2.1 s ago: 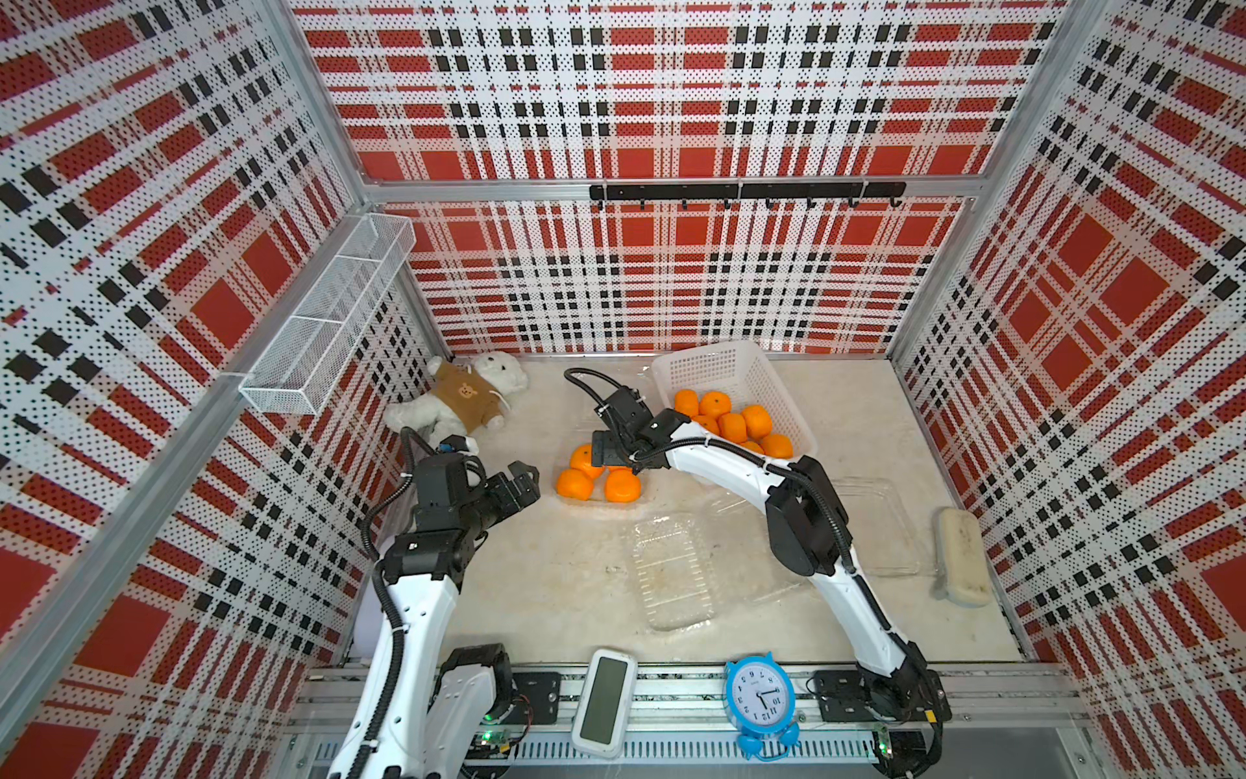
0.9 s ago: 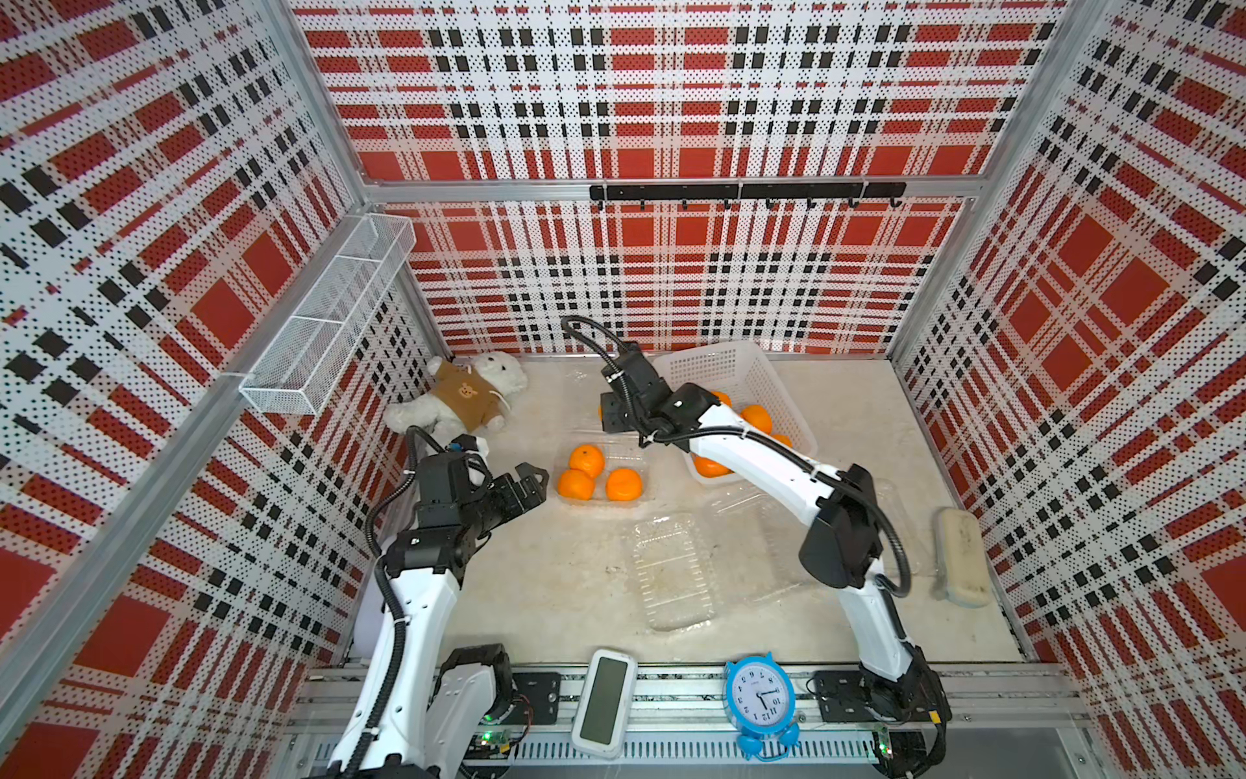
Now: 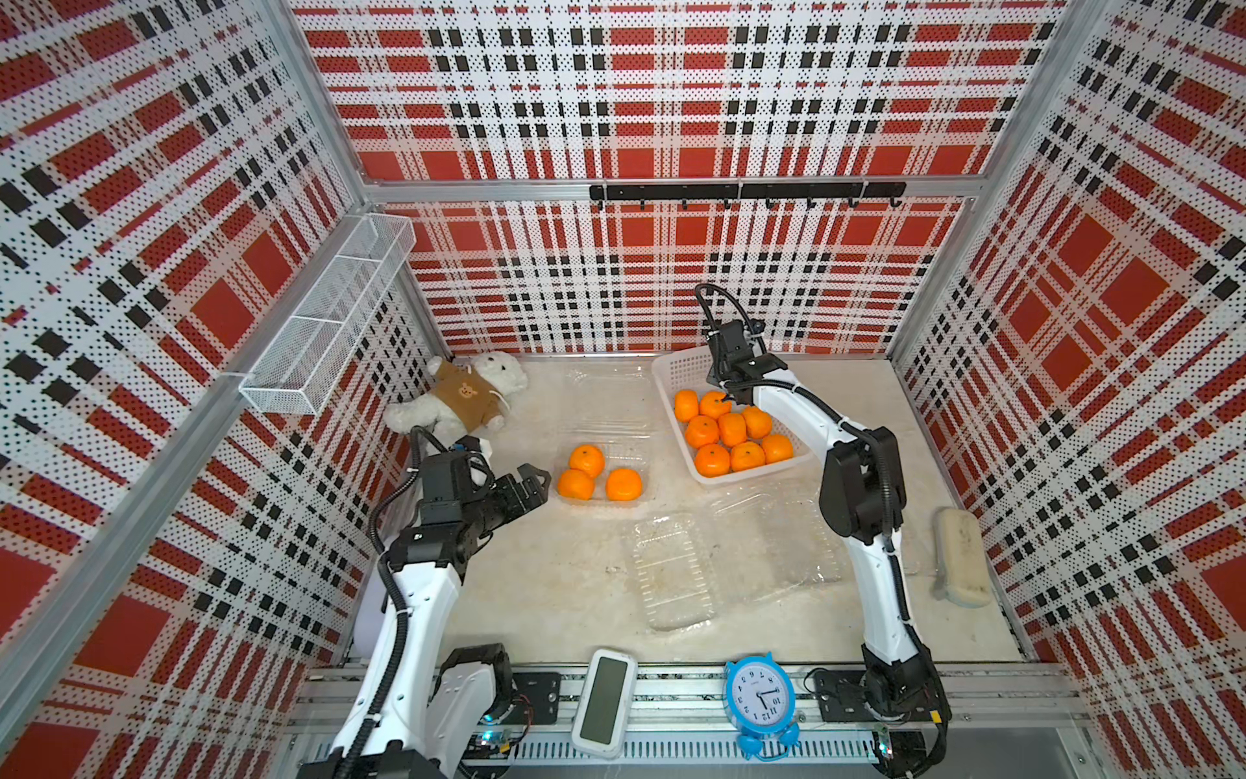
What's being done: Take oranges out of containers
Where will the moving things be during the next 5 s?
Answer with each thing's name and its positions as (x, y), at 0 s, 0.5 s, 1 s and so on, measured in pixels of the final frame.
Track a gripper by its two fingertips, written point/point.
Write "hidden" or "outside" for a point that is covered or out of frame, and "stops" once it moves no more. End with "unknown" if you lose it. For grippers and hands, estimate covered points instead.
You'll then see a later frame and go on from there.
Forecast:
orange: (623, 485) (623, 485) (623, 485) (623, 485) (623, 485) (625, 485) (627, 490) (646, 378) hidden (701, 386) (699, 386)
robot's right gripper: (725, 367)/(748, 377) (735, 368)/(756, 380) (727, 378)/(759, 396) (680, 388)/(722, 393) (605, 469)/(639, 447) (602, 487)/(633, 462) (607, 499)/(630, 478) (633, 381)/(662, 368) (692, 349)/(718, 350) (688, 371)/(714, 374) (685, 363)/(722, 365)

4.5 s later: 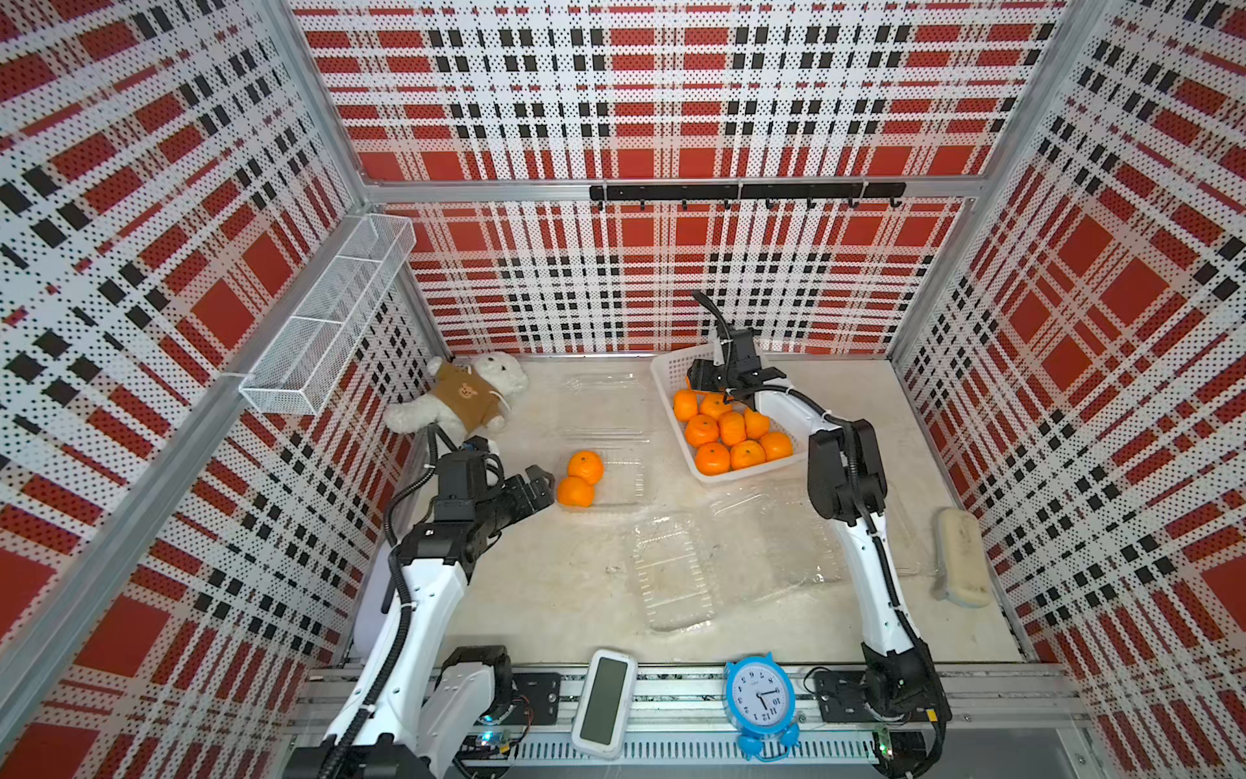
orange: (574, 491) (574, 491) (574, 491) (573, 491) (574, 491) (582, 483) (630, 415) (683, 344) (709, 354) (726, 356) (730, 364)
robot's left gripper: (511, 500)/(554, 479) (510, 491)/(554, 472) (499, 487)/(544, 469) (490, 494)/(533, 471) (491, 495)/(534, 472) (493, 495)/(535, 472) (493, 495)/(536, 472) (494, 496)/(536, 473) (518, 483)/(562, 467) (537, 477)/(584, 466) (548, 476)/(595, 467)
robot's right gripper: (688, 371)/(714, 374) (685, 363)/(722, 365) (617, 405)/(655, 392) (564, 482)/(608, 475) (559, 491)/(600, 490) (570, 482)/(599, 480) (578, 431)/(606, 428) (685, 337)/(711, 336) (702, 354)/(725, 349) (720, 360)/(742, 352) (723, 368)/(744, 360)

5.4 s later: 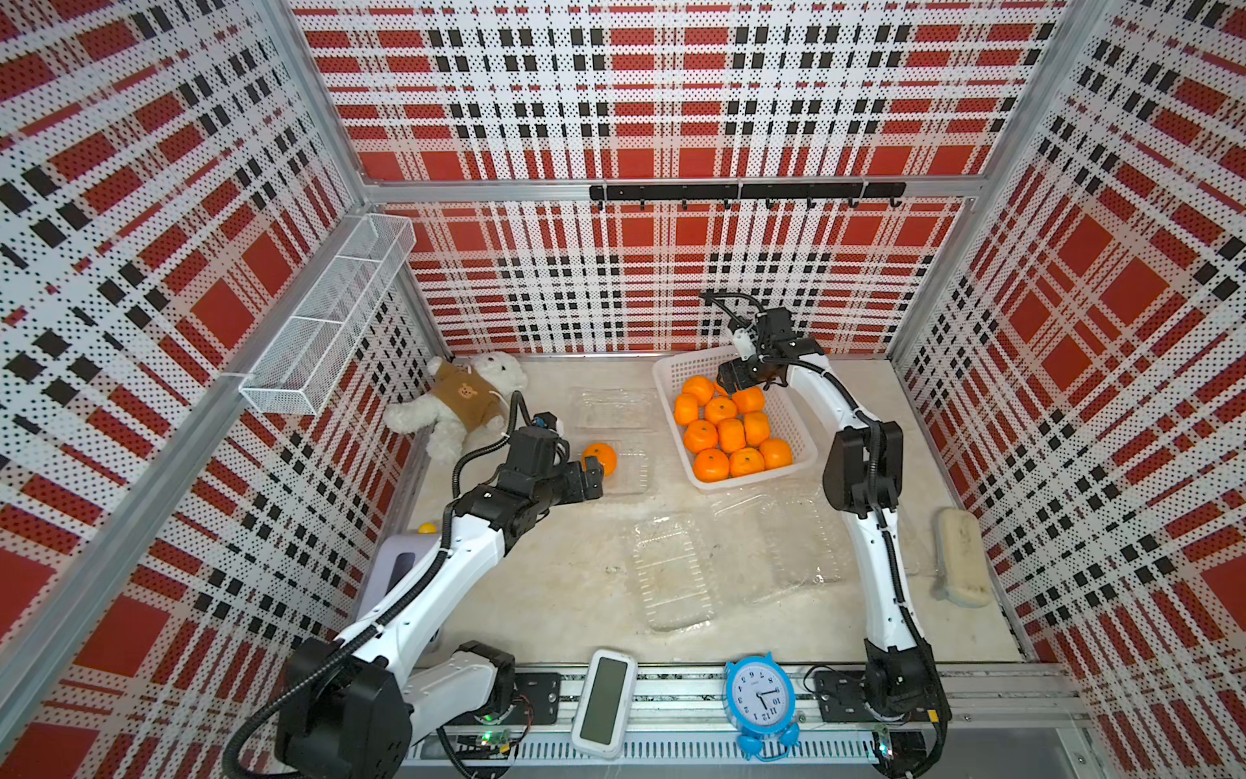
orange: (600, 460) (600, 460) (600, 460) (600, 460) hidden hidden (652, 384) (693, 393) (705, 399) (714, 402) (716, 403)
robot's left gripper: (555, 476)/(603, 470) (551, 473)/(600, 468) (517, 473)/(564, 456) (493, 493)/(540, 472) (503, 498)/(548, 478) (506, 499)/(550, 479) (507, 501)/(551, 481) (512, 501)/(556, 483) (514, 501)/(558, 484) (508, 498)/(553, 480) (482, 468)/(533, 455)
robot's right gripper: (719, 380)/(749, 369) (716, 372)/(750, 363) (616, 408)/(654, 395) (573, 458)/(612, 446) (577, 466)/(614, 454) (586, 467)/(615, 456) (619, 404)/(652, 391) (696, 399)/(727, 393) (695, 407)/(725, 401) (704, 412)/(742, 403) (766, 423)/(817, 411)

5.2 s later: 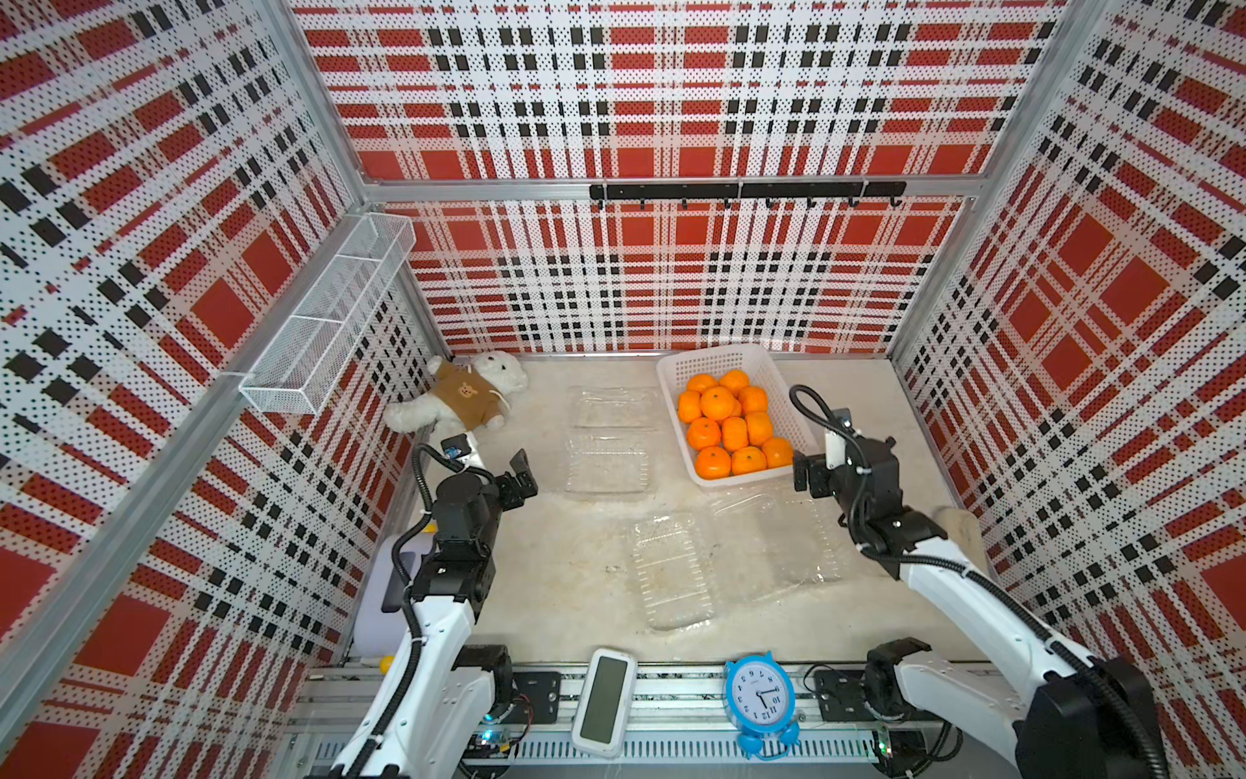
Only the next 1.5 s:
robot's left gripper: (471, 469)/(522, 453) (484, 474)/(537, 466) (499, 470)/(547, 468) (510, 451)/(558, 452)
robot's right gripper: (795, 453)/(847, 444) (816, 467)/(866, 468) (811, 458)/(861, 459) (811, 455)/(860, 456)

